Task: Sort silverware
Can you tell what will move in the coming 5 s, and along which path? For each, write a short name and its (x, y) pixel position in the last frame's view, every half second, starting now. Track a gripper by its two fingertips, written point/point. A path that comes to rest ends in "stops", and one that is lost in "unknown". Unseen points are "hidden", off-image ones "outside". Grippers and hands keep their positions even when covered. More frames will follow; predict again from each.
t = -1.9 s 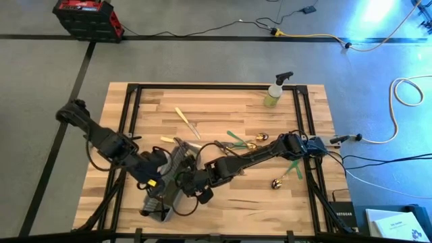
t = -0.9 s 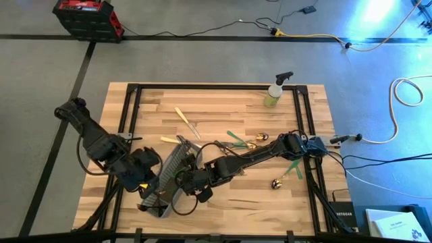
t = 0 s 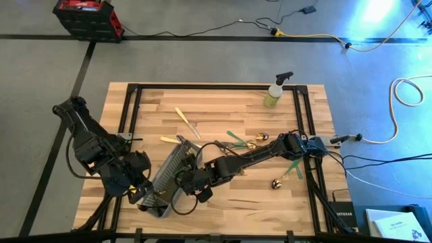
gray cutlery basket: (171, 178) (174, 168) (175, 161) stops
robot's left gripper: (150, 188)/(150, 188) (147, 188)/(148, 194) (138, 181)/(140, 187) (138, 179)/(140, 185) (143, 170)/(143, 177) (152, 186)/(150, 195) (149, 182)/(149, 191) (150, 189)/(149, 197) (153, 199)/(148, 207) (163, 189)/(159, 196) (166, 184)/(162, 191)
robot's right gripper: (186, 174)/(186, 174) (186, 171)/(186, 171) (186, 170)/(186, 170) (186, 171)/(186, 171) (186, 170)/(186, 169) (188, 173)/(185, 161) (213, 178)/(212, 165) (221, 179)/(221, 167) (217, 182)/(217, 169) (220, 185)/(220, 176) (235, 164)/(238, 156)

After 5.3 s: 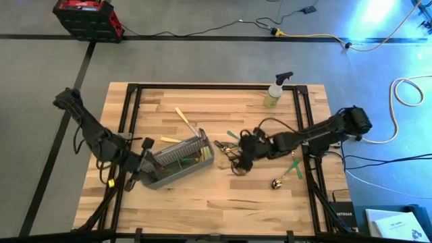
small green-handled gold spoon: (296, 161) (296, 161) (296, 161) (296, 161) (296, 161) (296, 161) (296, 162) (296, 162) (297, 163) (294, 162) (289, 155)
dark metal fork: (232, 153) (232, 153) (232, 153) (232, 153) (232, 153) (232, 153) (232, 153) (232, 153) (232, 153) (231, 152) (222, 145)
robot's left gripper: (165, 170)/(161, 177) (158, 150)/(156, 158) (162, 150)/(159, 158) stops
robot's right gripper: (238, 150)/(242, 143) (255, 140)/(259, 134) (283, 155)/(289, 149) (289, 161)/(295, 156) (288, 162)/(294, 157) (289, 167)/(295, 162) (287, 166)/(291, 163) (298, 161)/(299, 158) (301, 160)/(301, 160) (294, 161)/(294, 161) (274, 149)/(274, 149)

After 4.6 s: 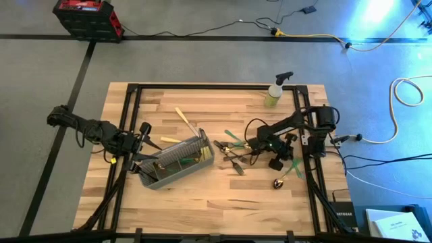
small green-handled gold spoon: (294, 162) (288, 153) (288, 154) (288, 154) hidden hidden hidden hidden (181, 157) (167, 158) (166, 158)
dark metal fork: (231, 152) (219, 143) stops
robot's left gripper: (163, 151)/(160, 158) (163, 151)/(160, 158) (163, 151)/(160, 158) (163, 151)/(160, 158) (163, 152)/(160, 159) (163, 152)/(160, 159) (163, 151)/(160, 159) (163, 151)/(160, 158) (163, 151)/(160, 158) (157, 142)/(155, 150) (153, 136)/(152, 144)
robot's right gripper: (291, 159)/(291, 159) (276, 148)/(276, 148) (283, 155)/(286, 153) (284, 157)/(288, 154) (282, 156)/(282, 155) (268, 153)/(268, 153) (237, 157)/(237, 157) (210, 154)/(210, 154) (178, 159)/(178, 159) (163, 160)/(163, 160) (164, 159)/(164, 159)

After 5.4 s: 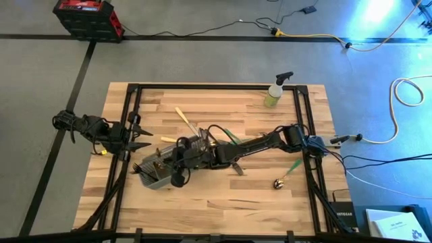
small green-handled gold spoon: (166, 160) (167, 161) (169, 163) (169, 167) stops
robot's right gripper: (163, 160)/(163, 160) (164, 161)/(164, 161) (163, 163)/(165, 158) (163, 171)/(164, 163) (195, 184)/(195, 176) (241, 179)/(241, 171) (293, 177)/(289, 170) (287, 177)/(282, 171) (288, 178)/(284, 171) (288, 175)/(285, 170) (286, 177)/(286, 177)

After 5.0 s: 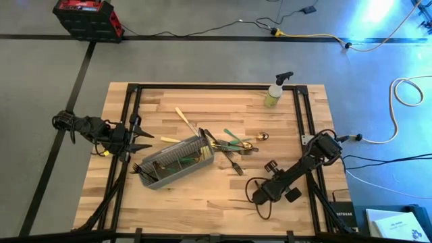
large green-handled gold spoon: hidden hidden hidden hidden hidden (184, 184) (185, 187) (187, 192) stops
robot's left gripper: (155, 138)/(153, 145) (155, 138)/(153, 145) (155, 138)/(153, 145) (154, 138)/(153, 145) (139, 140)/(137, 148) (157, 153)/(159, 157) (181, 160)/(183, 160) (174, 175)/(176, 174) (178, 180)/(179, 178) stops
robot's right gripper: (286, 177)/(286, 177) (268, 187)/(268, 187) (231, 193)/(231, 193) (206, 191)/(206, 191) (188, 191)/(188, 191) (184, 185)/(184, 185) (186, 190)/(186, 190) stops

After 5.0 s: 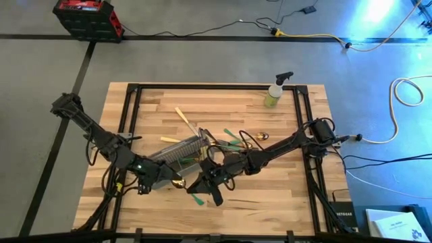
large green-handled gold spoon: (188, 191) (188, 192) (187, 190) (187, 189) (187, 188) (185, 175) (182, 162) (180, 157) (179, 160) hidden hidden
robot's left gripper: (181, 180)/(181, 179) (181, 179)/(181, 179) (181, 178)/(181, 178) (181, 178)/(181, 178) (181, 176)/(181, 176) (178, 164)/(178, 164) (183, 143)/(183, 143) (182, 139)/(182, 139) (188, 144)/(188, 144) (188, 147)/(188, 147) (188, 150)/(188, 150)
robot's right gripper: (187, 191)/(187, 191) (187, 191)/(187, 191) (187, 193)/(187, 192) (188, 192)/(185, 184) (190, 175)/(187, 163) (200, 165)/(202, 150) (210, 178)/(216, 162) (215, 174)/(224, 158) (217, 173)/(226, 156) stops

